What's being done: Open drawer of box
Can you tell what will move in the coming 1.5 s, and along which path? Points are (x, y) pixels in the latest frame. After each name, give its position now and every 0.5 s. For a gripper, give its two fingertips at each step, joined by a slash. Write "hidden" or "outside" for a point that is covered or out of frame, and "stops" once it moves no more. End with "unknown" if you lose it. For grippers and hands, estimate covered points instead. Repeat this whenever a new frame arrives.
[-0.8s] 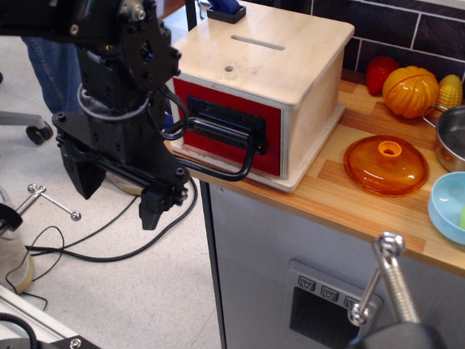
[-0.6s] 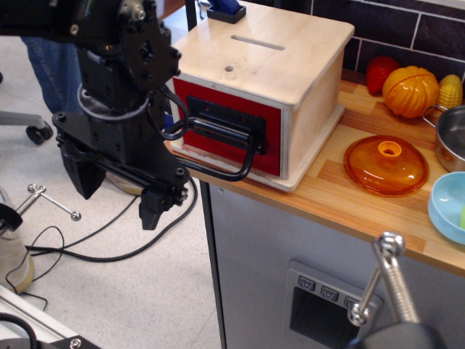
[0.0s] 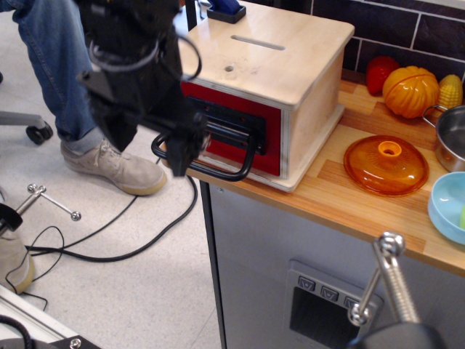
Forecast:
red wooden drawer with black handle: (222, 131) (222, 131) (222, 131) (213, 145)
black robot gripper: (121, 150)/(179, 175) (167, 151)/(222, 175) (176, 154)/(229, 177) (151, 179)/(206, 203)

